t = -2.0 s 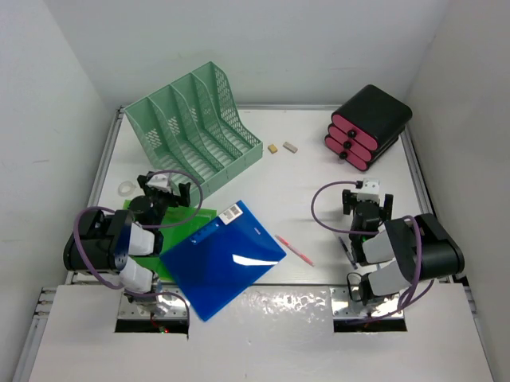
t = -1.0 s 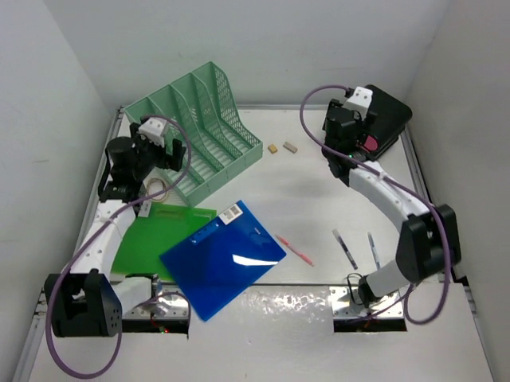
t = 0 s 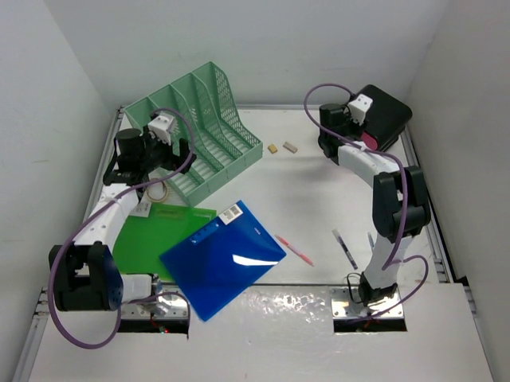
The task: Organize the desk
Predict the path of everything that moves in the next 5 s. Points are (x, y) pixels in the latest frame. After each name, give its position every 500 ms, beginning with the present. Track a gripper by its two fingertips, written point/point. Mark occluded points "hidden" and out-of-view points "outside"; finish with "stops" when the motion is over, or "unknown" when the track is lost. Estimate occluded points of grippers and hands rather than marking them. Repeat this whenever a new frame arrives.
robot's left gripper: (174, 146)/(196, 156) (173, 143)/(195, 153) (173, 139)/(196, 150) (174, 138)/(196, 151) (172, 137)/(194, 151) (170, 150)/(191, 164) (171, 155)/(192, 168) stops
robot's right gripper: (350, 128)/(360, 134) (353, 130)/(357, 132) (345, 138)/(349, 141) (331, 140)/(348, 148) (309, 139)/(324, 138) (274, 120)/(282, 115) (290, 146)/(301, 141) (288, 151)/(291, 149) (288, 151)/(289, 151) (330, 119)/(331, 118) (340, 125)/(341, 124)

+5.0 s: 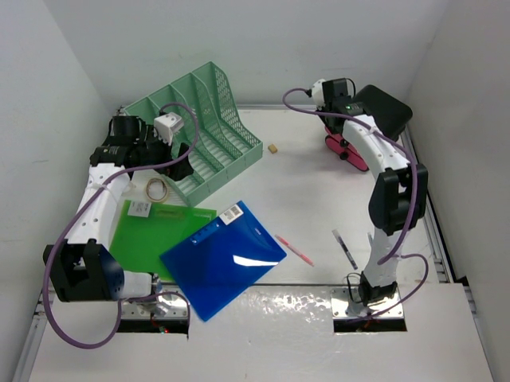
yellow eraser: (273, 148) (273, 148) (273, 148) (273, 148) (273, 148) (273, 148) hidden hidden hidden (358, 142) hidden
robot's right gripper: (340, 125)/(341, 125) (347, 126)/(348, 125) (343, 131)/(354, 124) (334, 115)/(352, 104) (271, 126)/(282, 118) (270, 145)/(281, 139) (272, 147)/(272, 147) (299, 115)/(300, 114) (348, 130)/(350, 130) (345, 130)/(362, 123) (337, 145)/(340, 145)

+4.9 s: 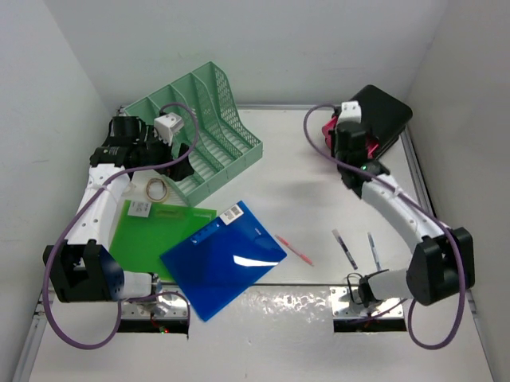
robot's left gripper: (174, 158)/(194, 171) (174, 159)/(194, 172) (174, 158)/(194, 172) (174, 158)/(194, 172) (174, 158)/(194, 172) (173, 158)/(193, 172) (170, 159)/(191, 172) (159, 165)/(182, 178) (113, 189)/(141, 198) (102, 196)/(121, 196) (108, 188)/(117, 187)
robot's right gripper: (342, 142)/(344, 142) (336, 148)/(344, 150) (349, 135)/(357, 137) (344, 137)/(355, 140) (344, 146)/(356, 149) (346, 141)/(353, 143) (341, 147)/(346, 148) (331, 153)/(342, 156) (301, 153)/(325, 152) (292, 163)/(314, 156) (301, 164)/(324, 157)

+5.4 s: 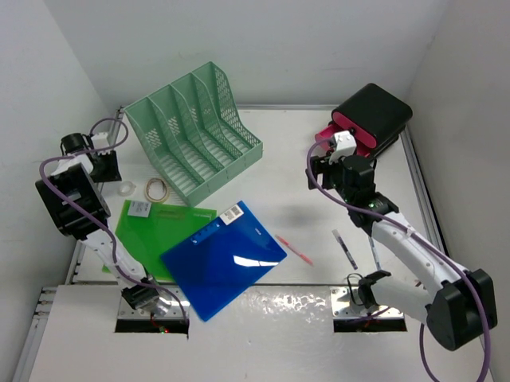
small clear tape roll: (127, 188) (126, 186) (122, 187) (116, 151) (184, 163) (199, 168) (198, 169) (230, 164) hidden hidden hidden
robot's left gripper: (113, 179)/(121, 178) (119, 184)/(123, 184) (119, 186)/(120, 186) (95, 143)/(96, 143) (204, 157)/(205, 158) (203, 160)/(204, 161) (200, 159)/(201, 160) (184, 148)/(207, 165) (166, 153)/(191, 168) (158, 159)/(184, 172) (159, 159)/(185, 172)
robot's right gripper: (307, 169)/(331, 163) (310, 176)/(334, 170) (309, 180)/(333, 174) (278, 183)/(296, 172) (225, 172)/(239, 157) (212, 163)/(225, 155) (205, 160)/(208, 159) (234, 157)/(236, 156) (319, 122)/(322, 121) (336, 135)/(338, 133) (339, 135)/(345, 129)

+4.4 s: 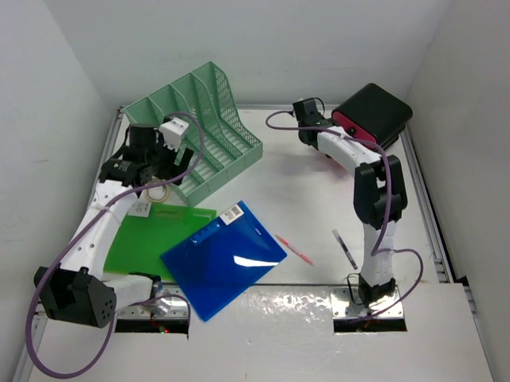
robot's right gripper: (335, 135)/(337, 133) (339, 135)/(345, 129) (339, 135)/(342, 132) (340, 137)/(340, 137) (335, 134)/(336, 133) (335, 136)/(336, 135) (342, 145)/(343, 144) (349, 137)/(349, 137) (345, 154)/(345, 153) (345, 158)/(345, 158) (348, 160)/(349, 160)

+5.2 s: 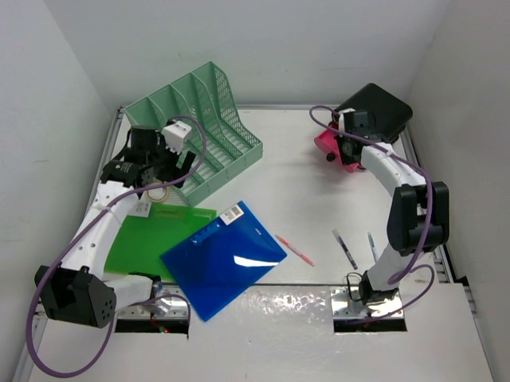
beige masking tape roll: (157, 189) (157, 189) (157, 189) (157, 189) (157, 189) (155, 190) (134, 184) (130, 143) (195, 156) (198, 156) (236, 149)
robot's left gripper: (161, 161)/(185, 174) (160, 161)/(185, 174) (139, 163)/(166, 173) (123, 184)/(148, 187) (134, 192)/(152, 193) (144, 190)/(146, 190) (119, 186)/(120, 185) (135, 133)/(136, 133) (189, 148)/(190, 149) (187, 148)/(188, 149) (170, 143)/(198, 157)
robot's right gripper: (349, 159)/(350, 159) (349, 150)/(350, 149) (348, 147)/(349, 147) (338, 137)/(350, 133) (333, 141)/(346, 137) (332, 140)/(345, 135) (317, 145)/(333, 138) (242, 169)/(254, 153) (207, 156)/(217, 145) (200, 150)/(201, 149) (243, 141)/(245, 139)

